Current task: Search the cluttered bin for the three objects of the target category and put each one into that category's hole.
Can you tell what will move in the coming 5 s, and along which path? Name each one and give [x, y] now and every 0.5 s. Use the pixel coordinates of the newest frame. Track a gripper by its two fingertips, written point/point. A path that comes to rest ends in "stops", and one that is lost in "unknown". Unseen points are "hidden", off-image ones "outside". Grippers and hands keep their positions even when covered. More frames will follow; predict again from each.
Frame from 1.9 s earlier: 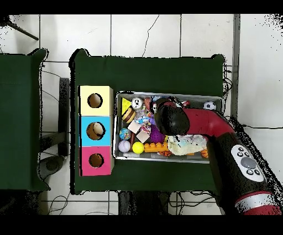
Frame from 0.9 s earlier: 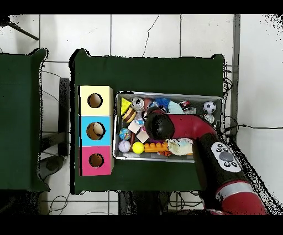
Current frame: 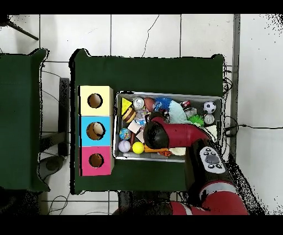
light blue cloth: [177, 115] [180, 115] [196, 122] [197, 125] [193, 128] [191, 129] [189, 129] stops
gripper: [157, 111]/[161, 109] [162, 115]/[166, 113] [185, 127]/[189, 126] [185, 133]/[193, 131] [176, 135]/[183, 131] [169, 137]/[176, 133] [162, 133]/[170, 130] [158, 134]/[165, 130] [153, 133]/[160, 129] [153, 129]/[160, 125] [155, 124]/[163, 121]

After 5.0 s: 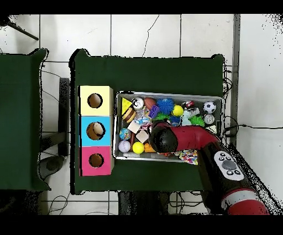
light blue cloth: [187, 129] [187, 132] [185, 132] [183, 132] [184, 132] [186, 132] [186, 132] [190, 131] [201, 130] [207, 131] [201, 133]
multicolored patterned cloth: [187, 154] [186, 154] [185, 154] [182, 153] [183, 153] [183, 153] [183, 153] [193, 157] [200, 162] [204, 165] [203, 165]
green spiky ball: [163, 120] hidden hidden hidden hidden hidden hidden hidden [173, 135] [172, 136] [169, 133]
gripper: [155, 124]/[163, 121] [154, 111]/[162, 108] [152, 102]/[160, 99] [146, 109]/[154, 105] [154, 111]/[161, 107] [158, 114]/[165, 111] [157, 113]/[160, 112] [162, 117]/[165, 116] [184, 130]/[188, 130] [189, 140]/[196, 137] [179, 138]/[186, 134]

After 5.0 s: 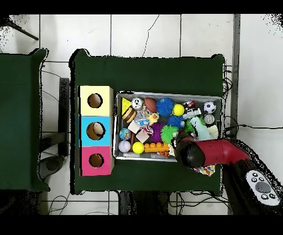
light blue cloth: [201, 133] [201, 133] [201, 133] [202, 134] [203, 135] [202, 135] [202, 135] [202, 135] [199, 137] [197, 138] [197, 139]
multicolored patterned cloth: [203, 165] [203, 166] [203, 166] hidden [202, 167] [199, 166] [201, 167] [199, 166] [199, 166] [197, 167] [194, 169]
gripper: [179, 138]/[186, 134] [177, 133]/[185, 129] [179, 128]/[187, 124] [182, 139]/[191, 136] [170, 136]/[178, 133] [156, 134]/[164, 130] [161, 138]/[169, 134] [155, 137]/[162, 133] [149, 131]/[156, 127] [153, 125]/[160, 121] [151, 121]/[159, 117]

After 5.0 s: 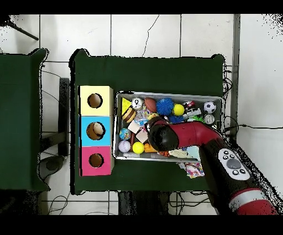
yellow plush duck: [153, 118] hidden hidden [153, 118] [155, 120] [155, 119] [155, 119] [155, 118] [153, 119] [152, 122] [150, 124]
gripper: [151, 121]/[159, 117] [145, 115]/[152, 111] [148, 116]/[155, 112] [154, 120]/[162, 116] [158, 122]/[165, 118] [157, 122]/[164, 118] [155, 120]/[162, 117] [158, 119]/[158, 119] [155, 121]/[155, 121] [157, 123]/[157, 123] [157, 125]/[157, 125]

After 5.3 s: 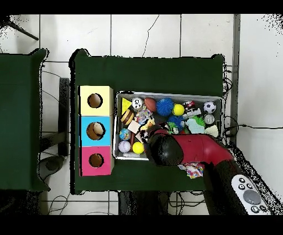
yellow plush duck: [147, 125] [134, 135] [126, 148] [120, 160] [113, 166] [105, 168] [100, 170] [99, 171] [100, 171] [99, 168] [96, 160]
gripper: [153, 126]/[153, 126] [138, 136]/[138, 136] [128, 152]/[128, 152] [123, 163]/[123, 163] [118, 167]/[118, 167] [108, 171]/[108, 171] [100, 175]/[100, 175] [103, 173]/[103, 173] [103, 174]/[103, 174] [101, 169]/[101, 169] [99, 161]/[99, 161]

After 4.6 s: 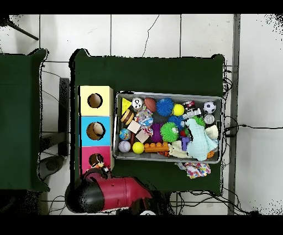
yellow plush duck: [98, 167] [96, 158] [99, 151] [101, 150] [97, 152] [89, 155] [87, 156] [90, 156] [92, 159] [94, 160] [95, 161]
gripper: [100, 169]/[100, 169] [98, 160]/[98, 160] [100, 152]/[100, 152] [108, 150]/[108, 150] [103, 153]/[103, 153] [90, 159]/[90, 159] [89, 158]/[89, 158] [97, 156]/[97, 156] [100, 162]/[100, 162] [101, 167]/[101, 167] [101, 167]/[101, 167]

